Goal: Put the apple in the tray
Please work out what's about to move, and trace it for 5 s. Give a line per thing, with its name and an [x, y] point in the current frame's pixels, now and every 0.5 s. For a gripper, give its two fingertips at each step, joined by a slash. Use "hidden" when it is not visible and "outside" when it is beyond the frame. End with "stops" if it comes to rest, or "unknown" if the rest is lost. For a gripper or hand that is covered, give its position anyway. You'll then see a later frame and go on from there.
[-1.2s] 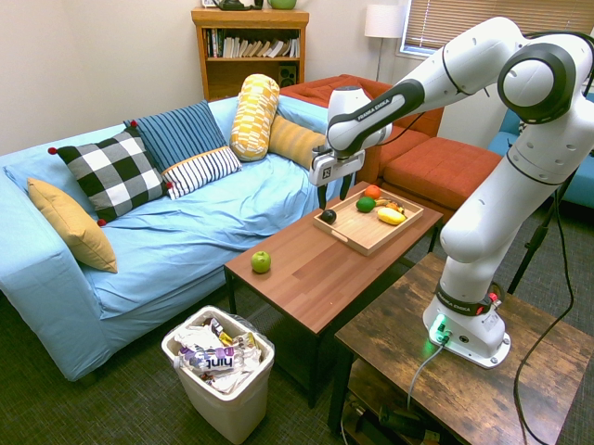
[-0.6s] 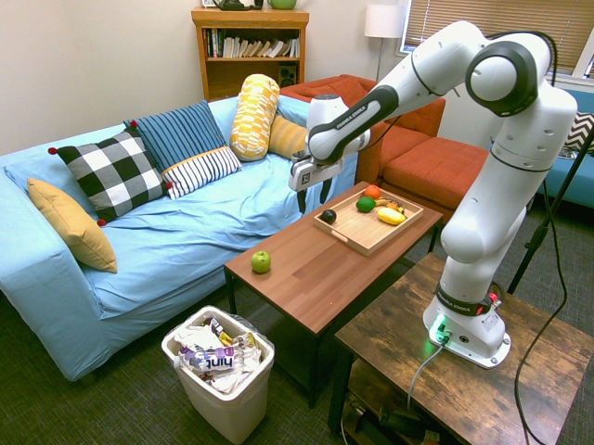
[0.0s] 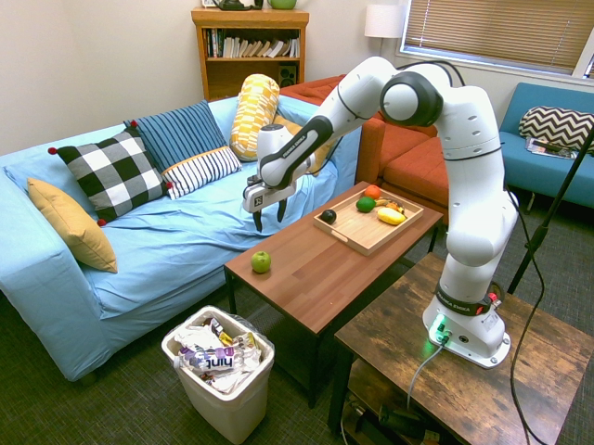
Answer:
green apple: [261, 262] [261, 262] [261, 262] [261, 262] [261, 262] [260, 242] [285, 207] [319, 197] [351, 202] [360, 208] [361, 214]
robot gripper: [260, 231]/[279, 222] [258, 244]/[277, 234] [255, 257]/[275, 247] [253, 268]/[273, 258] [252, 271]/[272, 261] [252, 249]/[270, 241] [278, 214]/[296, 208] [312, 202]/[330, 198] [343, 206]/[361, 202] [352, 212]/[370, 208] [354, 218]/[371, 214]

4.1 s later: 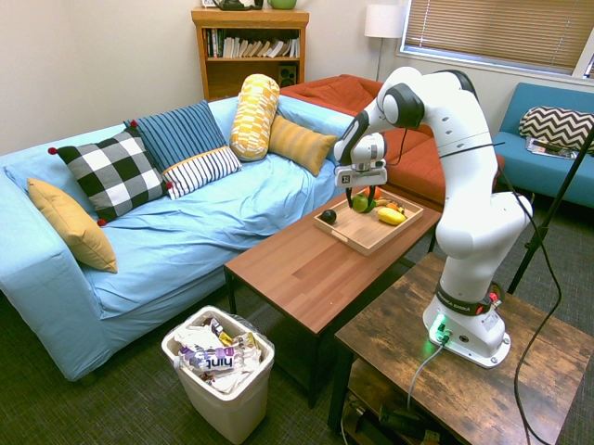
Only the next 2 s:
green apple: [359, 203] [360, 209] [361, 216] [362, 220] [362, 221]
robot gripper: [351, 207]/[369, 203] [353, 213]/[370, 210] [354, 220]/[371, 216] [354, 225]/[372, 221] [352, 226]/[372, 222]

